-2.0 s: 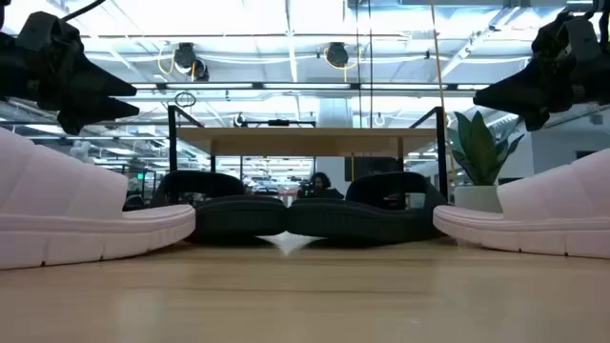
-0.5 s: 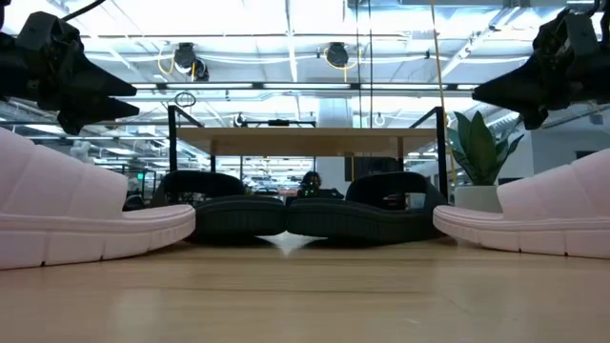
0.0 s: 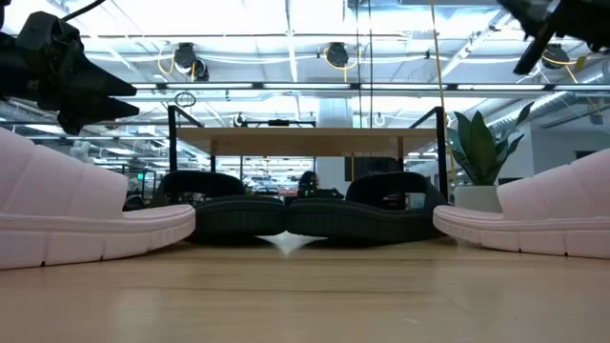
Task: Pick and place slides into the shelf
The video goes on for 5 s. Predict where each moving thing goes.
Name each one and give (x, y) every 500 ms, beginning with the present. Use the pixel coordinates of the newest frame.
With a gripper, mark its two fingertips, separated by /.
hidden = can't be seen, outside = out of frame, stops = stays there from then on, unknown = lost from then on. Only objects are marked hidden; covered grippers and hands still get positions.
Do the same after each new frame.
robot's left gripper: (140, 110)/(137, 92) (142, 102)/(139, 81) (116, 12)/outside outside outside outside outside outside outside outside (163, 22)/outside
robot's right gripper: outside outside outside outside outside outside outside outside (410, 0)/(410, 6) outside/(406, 6) outside

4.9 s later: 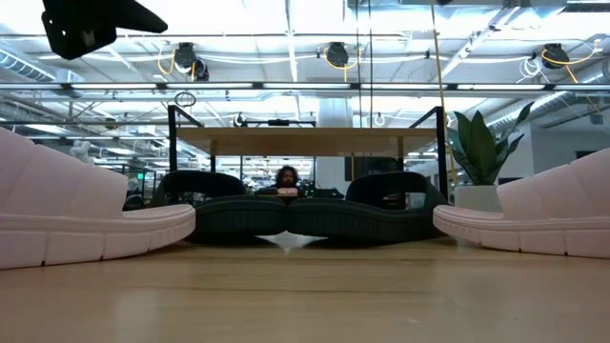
robot's left gripper: (163, 23)/outside (159, 31)/outside (153, 51)/outside (154, 56)/(152, 4) (154, 56)/(152, 5) (153, 58)/(151, 7) (152, 61)/(149, 11) (151, 61)/(149, 12) (151, 62)/(149, 13) (156, 64)/(156, 17) (157, 65)/(157, 18)
robot's right gripper: outside (390, 37)/(390, 44) (417, 64)/(419, 84) (436, 105)/(440, 122) (432, 122)/(438, 146) (483, 116)/(489, 133) (444, 126)/(449, 134) (434, 145)/(438, 150) (437, 178)/(443, 184) (426, 178)/(432, 183) (416, 183)/(422, 194)

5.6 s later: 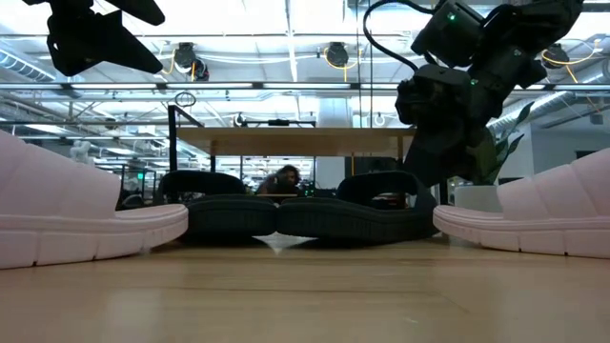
black slide sandal: (360, 212) (358, 213) (356, 214) (348, 215) (340, 215) (350, 200) (373, 141) (379, 42) hidden hidden hidden
robot's left gripper: (160, 66)/(160, 19) (159, 67)/(160, 21) (161, 67)/(163, 23) (160, 70)/(161, 27) (160, 70)/(161, 27) (160, 70)/(161, 27) (160, 69)/(163, 24) (163, 64)/(167, 17) (184, 27)/outside outside outside
robot's right gripper: (404, 174)/(410, 188) (408, 177)/(415, 194) (407, 172)/(413, 191) (402, 185)/(405, 195) (401, 187)/(401, 187) (404, 138)/(404, 138) (426, 74)/(426, 74) outside outside outside outside

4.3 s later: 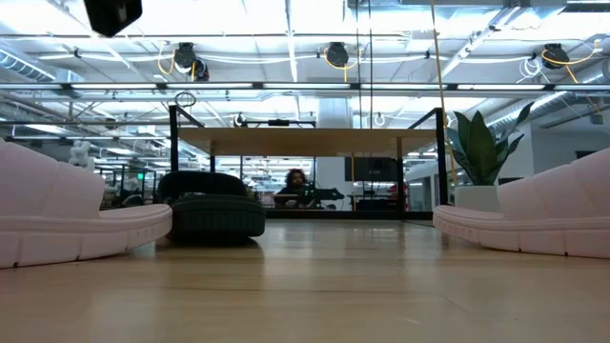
robot's right gripper: outside outside outside outside outside outside outside outside (301, 8)/(301, 8) outside outside

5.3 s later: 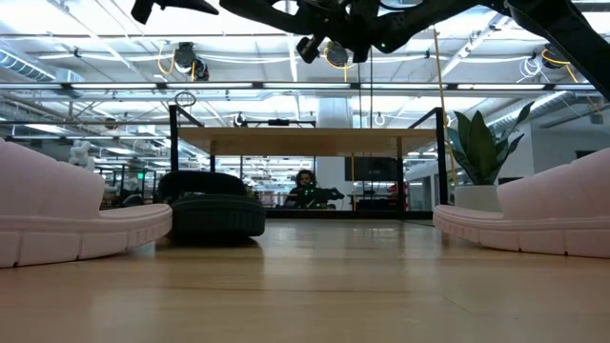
black slide sandal: (281, 7) (276, 3) (264, 3) (253, 3) (244, 3) (246, 4) (249, 4) (250, 6) (249, 6) (251, 7) (257, 4)
robot's left gripper: (223, 12)/outside (236, 24)/outside (247, 15)/(250, 10) (245, 15)/(247, 10) (229, 4)/outside (228, 2)/outside (242, 16)/(245, 12) (252, 17)/(255, 12) (251, 18)/(253, 14) (252, 20)/(254, 15) (253, 7)/(256, 2)

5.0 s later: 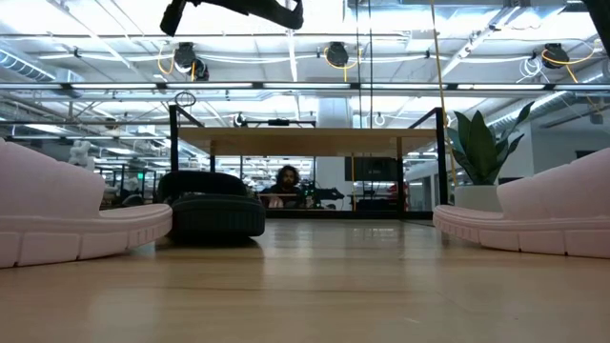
black slide sandal: (257, 4) (266, 2) (278, 1) (285, 0) (290, 0) (284, 0) (275, 2) (271, 3) stops
robot's left gripper: (253, 7)/(256, 2) outside outside outside outside outside outside outside outside outside (253, 5)/outside

